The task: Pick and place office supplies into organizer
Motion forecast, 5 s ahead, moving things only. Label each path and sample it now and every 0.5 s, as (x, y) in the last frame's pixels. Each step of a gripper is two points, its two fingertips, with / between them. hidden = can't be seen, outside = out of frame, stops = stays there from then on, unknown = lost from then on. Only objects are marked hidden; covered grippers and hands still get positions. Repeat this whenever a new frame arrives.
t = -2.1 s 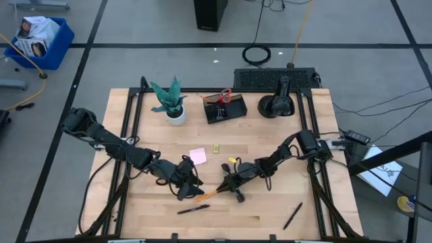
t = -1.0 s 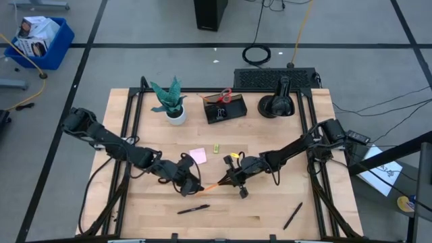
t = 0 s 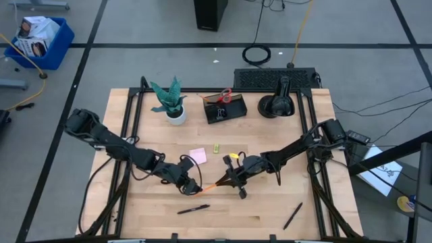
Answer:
orange pencil: (209, 188) (209, 187) (209, 187) (209, 186) (214, 179) (223, 172) (226, 169) (226, 170) (225, 171) (222, 163) (219, 140)
robot's left gripper: (198, 185)/(203, 190) (198, 192)/(203, 196) (201, 195)/(202, 196) (199, 195)/(200, 196) (206, 189)/(206, 189) (213, 185)/(213, 186) (215, 181)/(215, 182) (215, 182)/(215, 182) (216, 179)/(216, 179) (213, 170)/(214, 177) (204, 163)/(204, 171)
robot's right gripper: (216, 185)/(216, 184) (216, 184)/(216, 184) (216, 184)/(216, 184) (216, 185)/(215, 183) (228, 180)/(225, 172) (247, 160)/(246, 152) (241, 164)/(239, 156) (234, 167)/(232, 161) (234, 167)/(234, 166) (231, 159)/(231, 158) (228, 137)/(228, 137)

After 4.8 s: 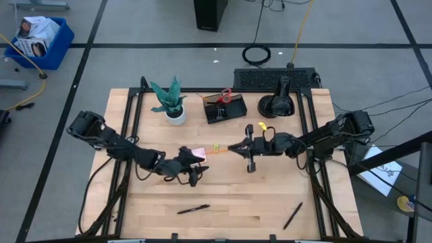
orange pencil: (219, 151) (221, 122) (218, 111) (216, 102) (213, 102) (215, 100) (217, 98) stops
robot's left gripper: (206, 160)/(209, 167) (192, 157)/(191, 165) stops
robot's right gripper: (228, 147)/(228, 147) (227, 122)/(227, 121) (225, 90)/(225, 90) (217, 91)/(217, 90) (211, 92)/(211, 91) (208, 95)/(210, 90) (204, 97)/(206, 89) (213, 150)/(211, 143) (223, 187)/(220, 180) (217, 200)/(214, 191) (206, 209)/(203, 197)

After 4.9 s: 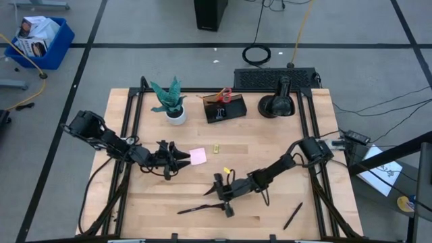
black pen: (194, 209) (194, 209) (194, 209) (193, 209) (193, 209) (193, 209) (196, 203) (197, 195) (197, 192) stops
robot's left gripper: (191, 156)/(191, 162) (191, 156)/(191, 162) (191, 155)/(191, 161) (191, 156)/(191, 162) (191, 156)/(191, 162) (191, 156)/(191, 162) (192, 162)/(191, 166) (198, 178)/(197, 182) (196, 185)/(198, 188) (190, 191)/(192, 195) (189, 192)/(191, 196)
robot's right gripper: (208, 207)/(204, 196) (204, 210)/(202, 199) (206, 211)/(204, 199) (204, 215)/(201, 204) (204, 210)/(203, 205) (203, 207)/(203, 205) (205, 201)/(205, 199) (205, 195)/(204, 193) (206, 189)/(205, 187) stops

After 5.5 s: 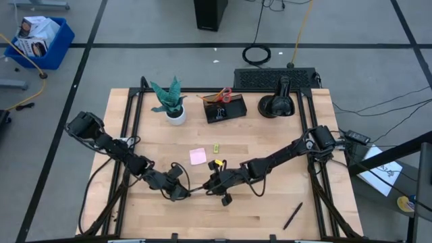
black pen: (196, 190) (198, 187) (201, 184) (203, 180) (204, 178) (204, 178) (204, 174) (205, 168) (206, 162) (217, 126) (215, 103)
robot's left gripper: (190, 194)/(191, 196) (191, 195)/(191, 196) (193, 191)/(193, 192) (196, 187)/(196, 188) (197, 186)/(197, 187) (197, 187)/(197, 187) (197, 186)/(197, 187) (198, 183)/(197, 186) (195, 174)/(197, 182) (195, 167)/(198, 175) (195, 166)/(198, 175)
robot's right gripper: (204, 188)/(203, 186) (205, 188)/(204, 185) (214, 199)/(211, 190) (228, 177)/(227, 169) (216, 175)/(214, 167) (209, 176)/(208, 169) (209, 174)/(208, 173) (208, 172)/(208, 171) (213, 159)/(213, 157) (221, 125)/(222, 123) (221, 95)/(222, 94)

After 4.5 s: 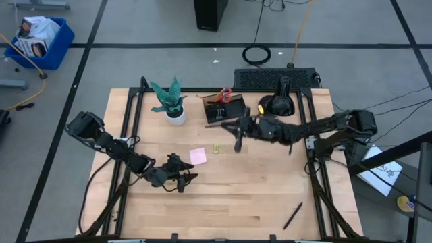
black pen: (217, 126) (215, 103) (214, 102) hidden hidden hidden hidden hidden (215, 99) stops
robot's right gripper: (221, 125)/(222, 123) (221, 95)/(222, 94) (215, 94)/(215, 93) (215, 95)/(215, 94) (212, 96)/(213, 92) (212, 113)/(214, 105) (240, 170)/(238, 163) (265, 206)/(261, 198) (284, 224)/(280, 217) (295, 226)/(290, 219) (296, 220)/(292, 213)

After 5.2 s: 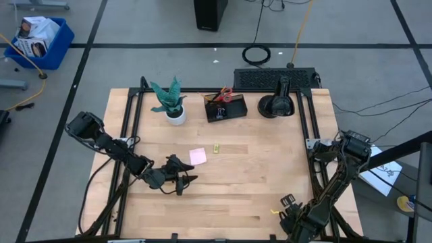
black pen: hidden hidden (273, 207) (255, 200) (234, 188) (219, 176) (214, 167) stops
robot's left gripper: (195, 168)/(198, 177) (195, 167)/(198, 176) (195, 167)/(198, 175) (195, 167)/(198, 175) (197, 164)/(199, 174) (199, 164)/(200, 175) (202, 158)/(203, 169) (206, 153)/(206, 163) (211, 158)/(212, 165) (211, 159)/(212, 162) (211, 160)/(212, 161)
robot's right gripper: (295, 215)/(292, 210) (291, 212)/(291, 210) (273, 206)/(273, 205) (254, 202)/(254, 200) (231, 189)/(231, 187) (216, 174)/(216, 173) (210, 166)/(210, 164) (208, 163)/(208, 161) (208, 163)/(208, 161) (208, 163)/(208, 161) (212, 170)/(212, 166)

